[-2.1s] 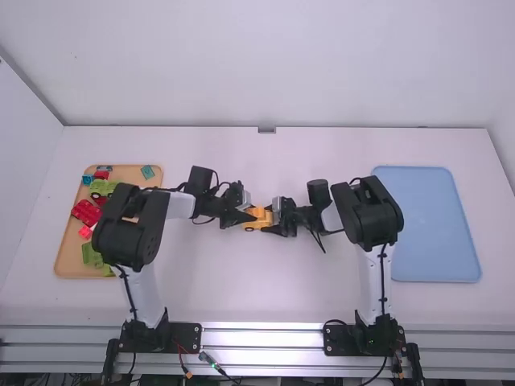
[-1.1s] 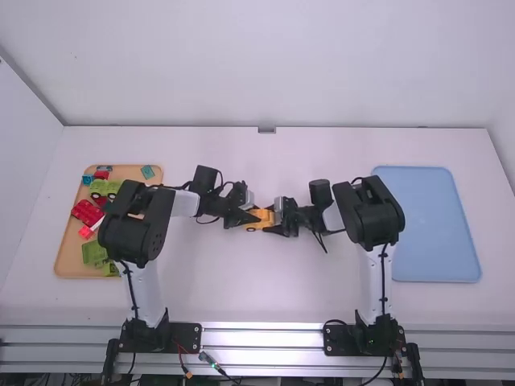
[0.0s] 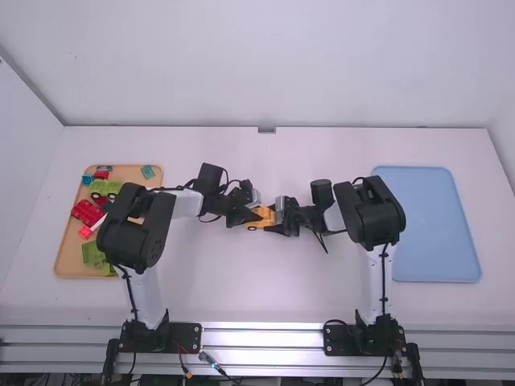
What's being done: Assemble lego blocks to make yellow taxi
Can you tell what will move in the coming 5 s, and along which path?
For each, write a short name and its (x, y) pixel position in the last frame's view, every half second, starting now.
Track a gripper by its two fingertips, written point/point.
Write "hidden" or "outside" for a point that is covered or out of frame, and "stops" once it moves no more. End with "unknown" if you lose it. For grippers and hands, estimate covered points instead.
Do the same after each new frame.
robot's left gripper: (261, 211)/(261, 219) (260, 212)/(261, 220) (248, 211)/(249, 219) (248, 207)/(249, 215) (261, 212)/(261, 220) stops

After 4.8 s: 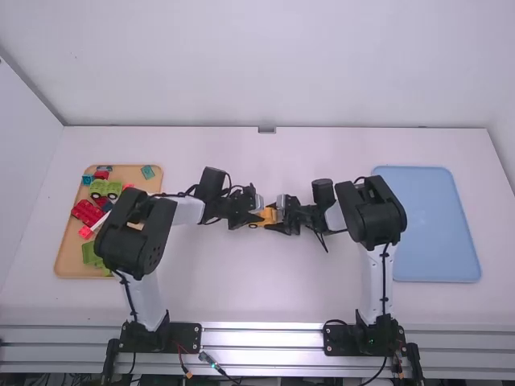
robot's left gripper: (262, 210)/(263, 219) (259, 211)/(260, 219) (252, 207)/(253, 215) (256, 211)/(257, 219) (256, 211)/(257, 219) (259, 211)/(260, 219) (257, 211)/(257, 219) (258, 213)/(258, 221) stops

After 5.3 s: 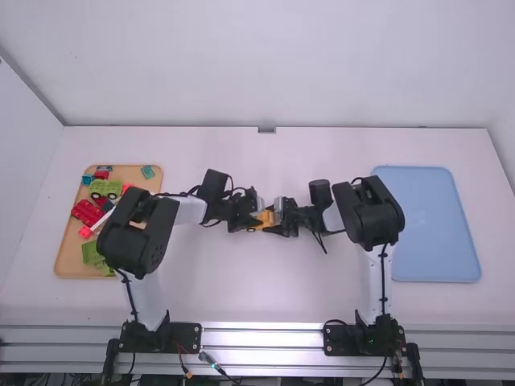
yellow toy taxi: (260, 220) (258, 220) (257, 220) (257, 220) (256, 220) (256, 221) (272, 202) (362, 173) (422, 194) (418, 209) (419, 220)
small yellow lego block: (256, 216) (254, 216) (252, 216) (252, 216) (251, 216) (251, 217) (269, 199) (360, 170) (423, 188) (419, 199) hidden
robot's left gripper: (261, 214)/(262, 223) (261, 214)/(262, 224) (248, 209)/(250, 225) (227, 192)/(232, 218) (215, 190)/(221, 216) (215, 190)/(221, 216) (215, 191)/(221, 216) (211, 186)/(220, 211) (210, 184)/(220, 208) (208, 184)/(219, 206) (195, 179)/(215, 193)
robot's right gripper: (263, 228)/(264, 211) (263, 228)/(263, 212) (262, 228)/(262, 212) (262, 230)/(262, 210) (251, 233)/(250, 209) (248, 230)/(248, 213) (263, 212)/(267, 197) (349, 180)/(362, 170) (414, 193)/(433, 193) (406, 205)/(433, 206) (402, 204)/(434, 209)

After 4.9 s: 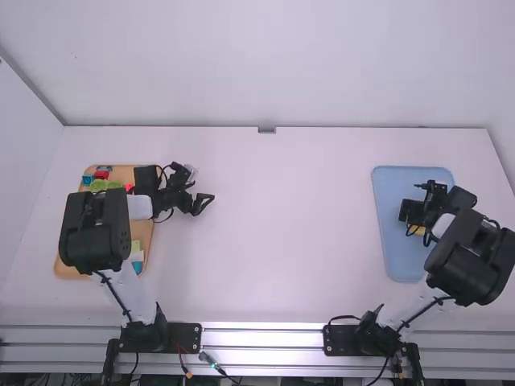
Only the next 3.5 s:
robot's left gripper: (196, 182)/(214, 197) (210, 161)/(236, 177) (211, 158)/(241, 177) (188, 181)/(213, 191) (165, 211)/(181, 212) (173, 240)/(177, 241) (171, 229)/(171, 229) (166, 222)/(166, 222)
robot's right gripper: (404, 205)/(435, 209) (377, 179)/(412, 177) (317, 179)/(349, 165) (344, 182)/(372, 178) (354, 209)/(372, 209) (356, 240)/(361, 240) (363, 232)/(363, 232) (368, 224)/(368, 224)

